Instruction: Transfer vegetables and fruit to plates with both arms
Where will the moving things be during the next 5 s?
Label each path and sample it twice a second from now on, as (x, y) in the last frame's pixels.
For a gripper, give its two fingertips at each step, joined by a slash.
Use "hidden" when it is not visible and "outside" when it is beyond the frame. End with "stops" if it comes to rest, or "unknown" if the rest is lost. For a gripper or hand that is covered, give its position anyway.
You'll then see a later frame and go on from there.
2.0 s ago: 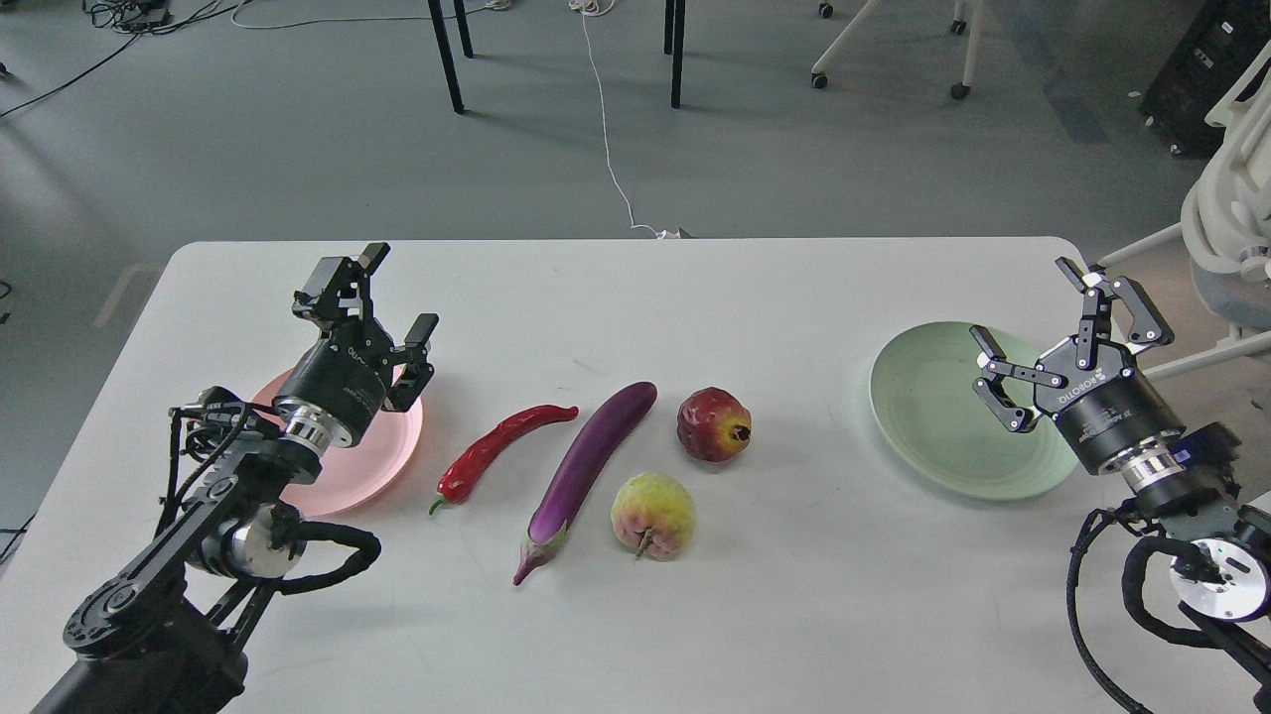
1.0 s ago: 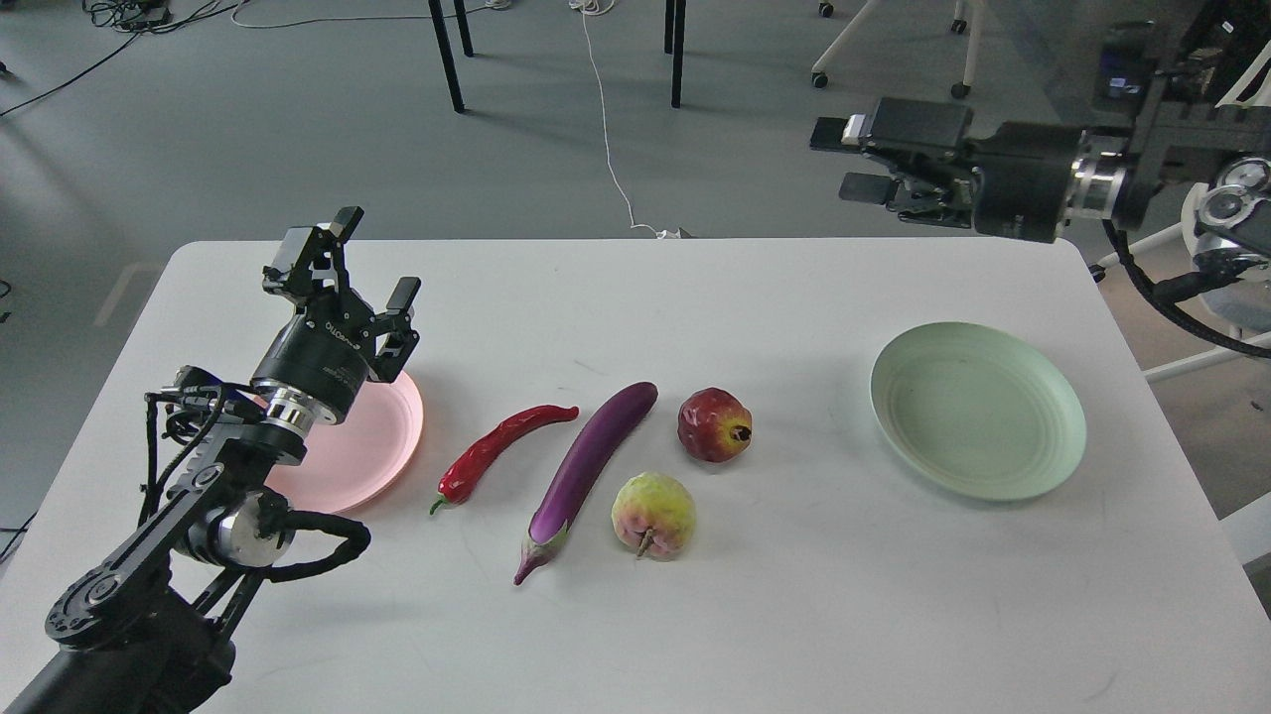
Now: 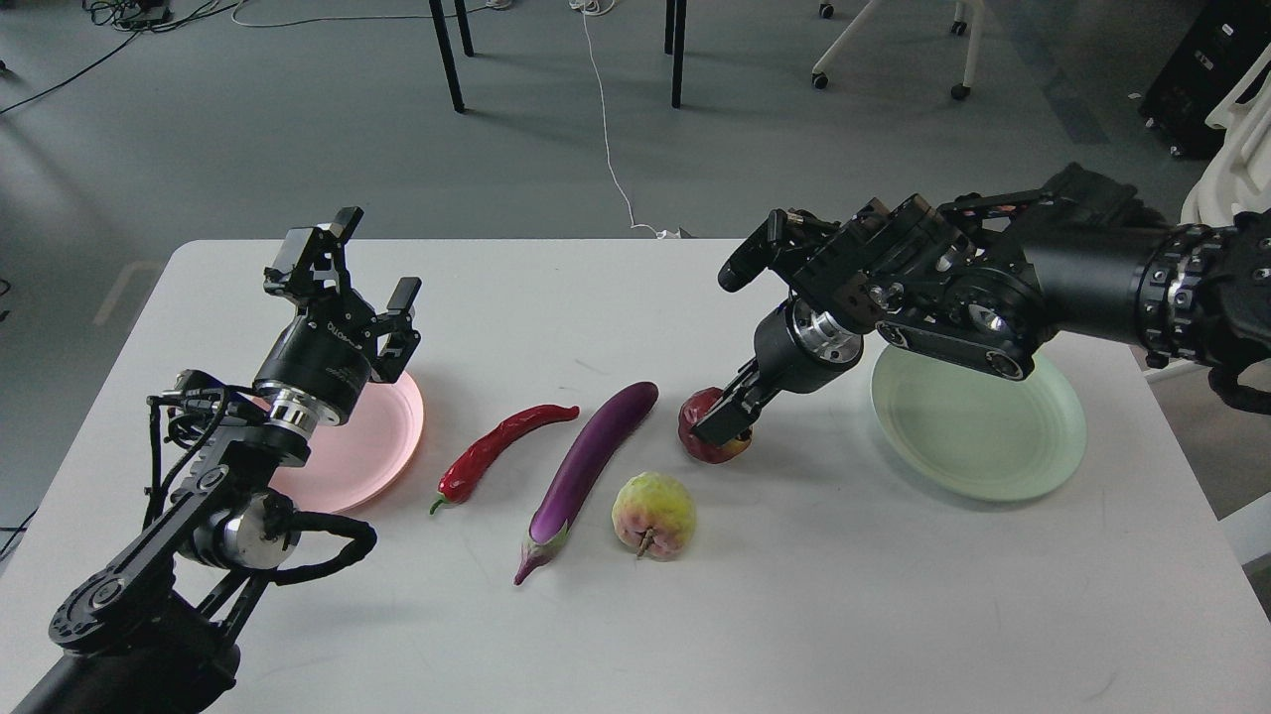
red pomegranate: (713, 424) (713, 424) (713, 424) (739, 409) (875, 349) (1018, 354) (1014, 372) (1037, 399) hidden (1033, 393) (1033, 393)
robot's right gripper: (700, 440)/(744, 388) (694, 440)/(738, 389) (698, 444)/(730, 406) (718, 418)/(738, 395) (898, 345)/(924, 324) (1005, 380)/(1045, 349) (988, 381)/(1044, 337) (796, 385)/(837, 329) (650, 505)/(681, 441) (618, 536)/(649, 472) (631, 533)/(652, 490)

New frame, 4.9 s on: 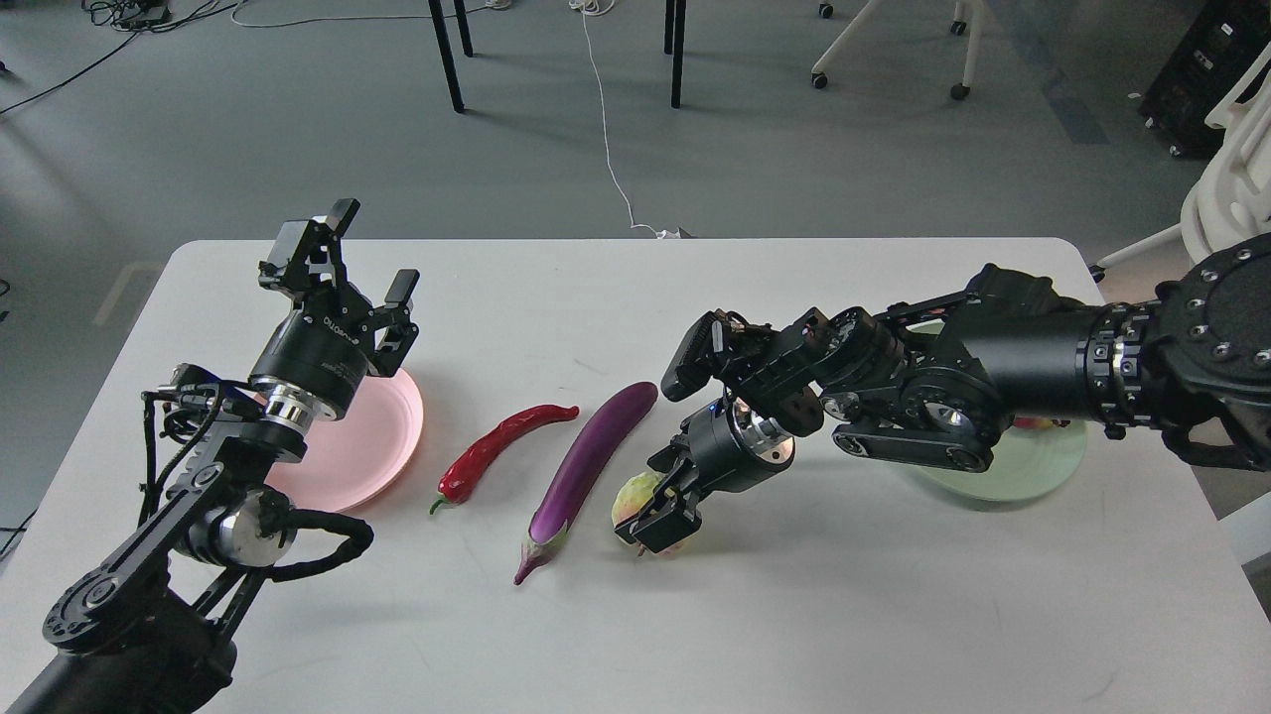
yellow-green peach: (653, 516) (691, 471) (844, 407) (987, 399) (955, 389) (923, 380) (907, 372) stops
robot's left gripper: (341, 206)/(406, 268) (338, 199)/(403, 262) (343, 196)/(409, 259) (349, 195)/(414, 258) (349, 193)/(415, 257) (340, 173)/(407, 240) (464, 215)/(476, 270) (666, 420)/(619, 363) (646, 456)/(608, 396) (625, 471)/(590, 418) (607, 468)/(595, 452)
robot's right gripper: (627, 536)/(653, 484) (643, 510)/(657, 480) (851, 407)/(869, 377) (973, 423)/(1010, 369) (948, 416)/(988, 357) (735, 352)/(781, 310) (773, 157)/(776, 230) (1023, 162)/(961, 238) (1038, 176)/(973, 250) stops

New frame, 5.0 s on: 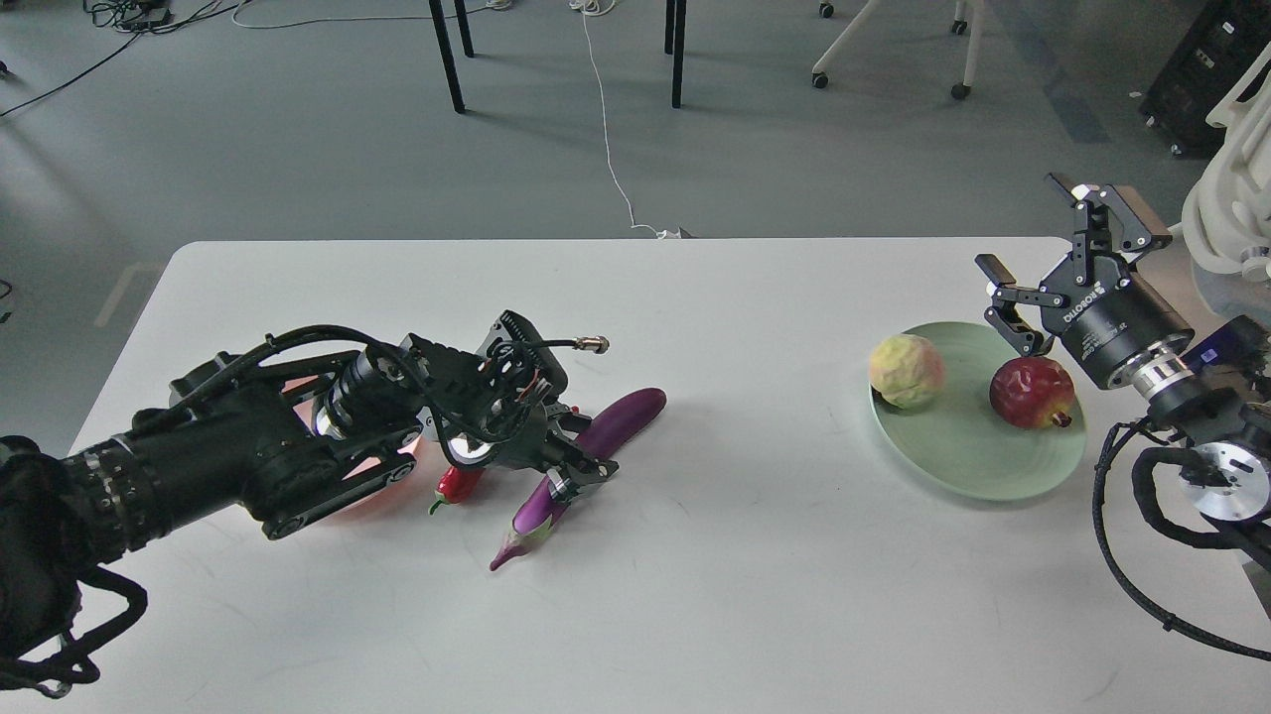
long purple eggplant: (578, 468) (596, 452) (452, 344) (288, 425) (289, 447) stops
red chili pepper: (495, 446) (495, 446) (495, 446) (495, 446) (495, 446) (495, 446) (495, 446) (495, 446) (496, 436) (433, 363) (380, 357)
robot's left gripper: (606, 467)/(596, 452) (626, 449)/(622, 445) (458, 330)/(451, 327) (314, 412)/(296, 409) (335, 413)/(267, 403) (469, 336)/(412, 304) (520, 446)/(476, 395) (524, 467)/(490, 430) (501, 449)/(496, 443) (454, 358)/(446, 355) (380, 346)/(371, 348)

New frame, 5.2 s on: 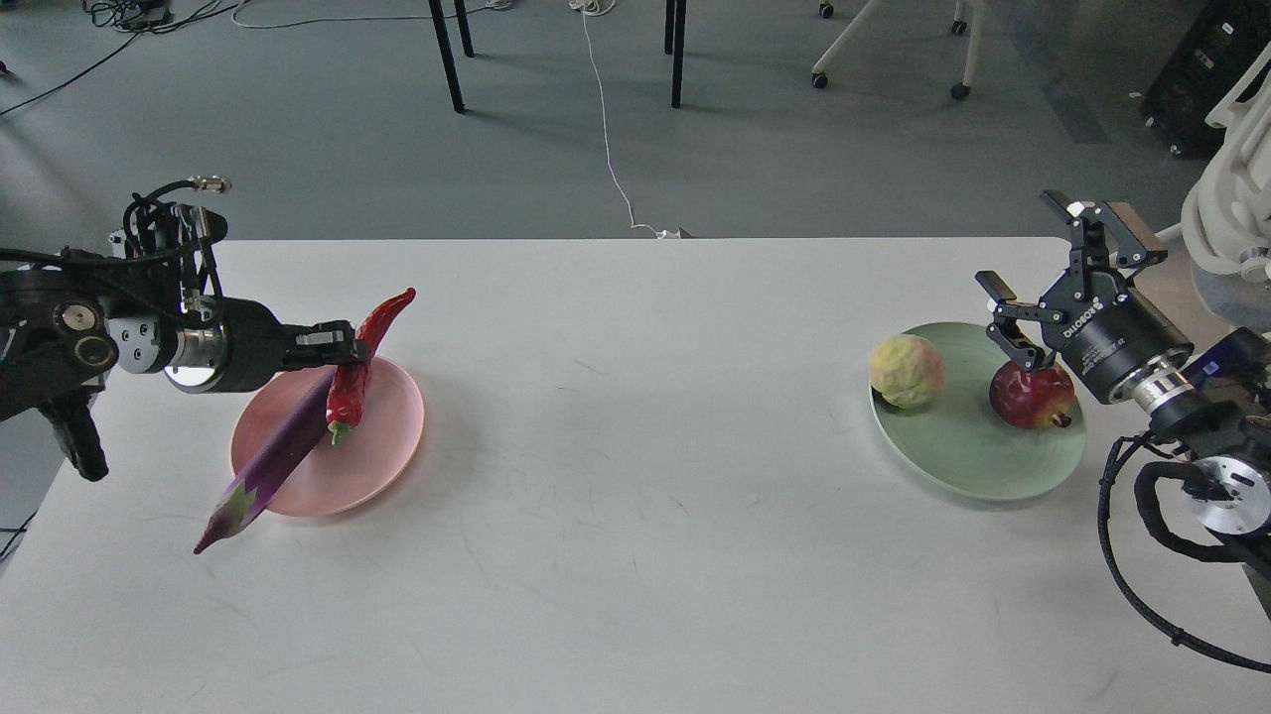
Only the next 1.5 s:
red chili pepper: (361, 361) (346, 408) (348, 428) (363, 428)
robot's left gripper: (367, 358)/(358, 361) (363, 401)/(337, 407) (376, 383)/(305, 402) (502, 142)/(502, 217)

